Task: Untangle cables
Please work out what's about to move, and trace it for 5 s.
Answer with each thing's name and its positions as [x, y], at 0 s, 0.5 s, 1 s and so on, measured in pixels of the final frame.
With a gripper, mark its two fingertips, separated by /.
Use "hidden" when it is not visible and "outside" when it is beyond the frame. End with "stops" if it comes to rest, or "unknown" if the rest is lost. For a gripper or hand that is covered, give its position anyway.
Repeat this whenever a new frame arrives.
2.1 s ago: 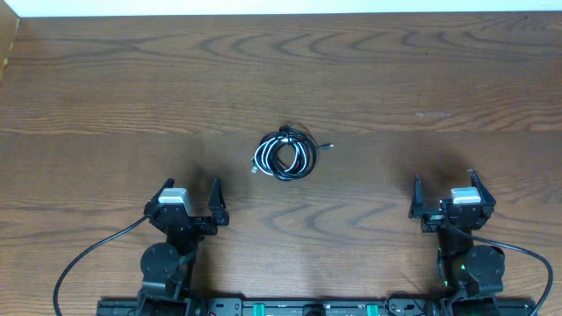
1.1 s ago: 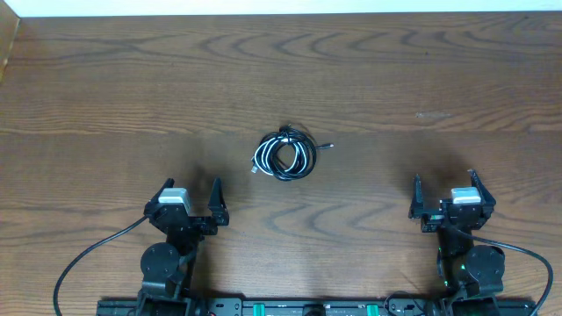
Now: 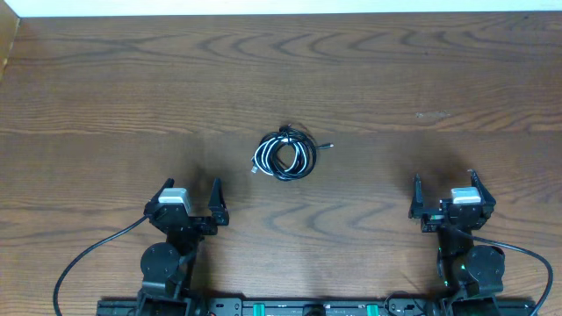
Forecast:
robot's left gripper: [174, 180]/[218, 180] [174, 180]/[218, 180] [163, 166]/[209, 168] [88, 196]/[129, 233] [161, 118]/[207, 147] [235, 126]/[274, 116] [242, 152]/[255, 148] [241, 149]/[243, 149] [240, 150]/[244, 150] [248, 153]/[265, 153] [260, 153]/[279, 156]

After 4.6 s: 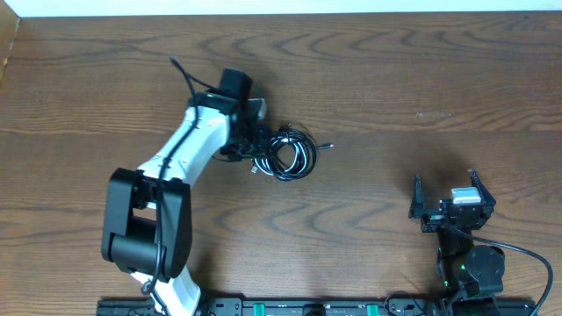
coiled black cable: [289, 154] [288, 154] [286, 156] [283, 156] [283, 156] [287, 157] [292, 158] [292, 167] stops
coiled white cable: [278, 157] [278, 157] [276, 158] [273, 159] [272, 159] [277, 160] [283, 162] [286, 176] [291, 180] stops
robot's left gripper: [254, 153]/[273, 153] [259, 155]/[278, 157] [258, 159]/[275, 161] [225, 145]/[246, 144] [238, 149]/[260, 150] [241, 156]/[261, 157] [255, 164]/[266, 164] [262, 193]/[272, 192] [264, 181]/[278, 179] [237, 171]/[261, 171] [244, 190]/[259, 188]

